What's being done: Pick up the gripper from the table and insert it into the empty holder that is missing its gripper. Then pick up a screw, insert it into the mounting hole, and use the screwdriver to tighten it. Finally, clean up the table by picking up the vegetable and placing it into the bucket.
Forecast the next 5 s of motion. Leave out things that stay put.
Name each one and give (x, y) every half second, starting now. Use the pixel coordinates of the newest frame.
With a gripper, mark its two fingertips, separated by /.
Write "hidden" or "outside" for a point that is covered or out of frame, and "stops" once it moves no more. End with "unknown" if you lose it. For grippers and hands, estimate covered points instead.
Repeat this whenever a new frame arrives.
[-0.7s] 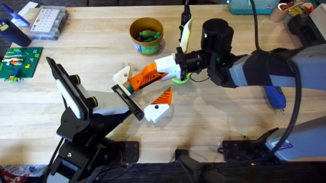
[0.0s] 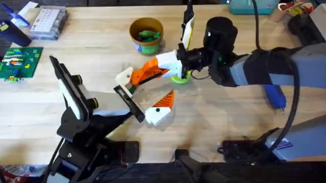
orange gripper finger: (142, 75) (139, 75) (136, 74) (134, 74) (134, 73) (134, 74) (138, 75) (142, 76) stops
robot's right gripper: (145, 71)/(145, 71) (141, 71)/(141, 71) (133, 71)/(133, 71) (132, 72)/(132, 72) (130, 70)/(131, 73) (125, 65)/(131, 76) (123, 69)/(130, 79) (126, 64)/(133, 76) (138, 61)/(143, 74) (144, 59)/(147, 73) (148, 63)/(151, 78)

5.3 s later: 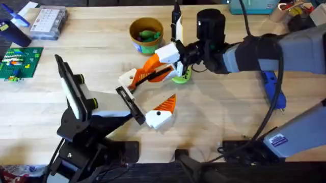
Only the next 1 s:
robot's right gripper: (145, 70)/(148, 79) (146, 74)/(146, 74) (143, 74)/(143, 74)

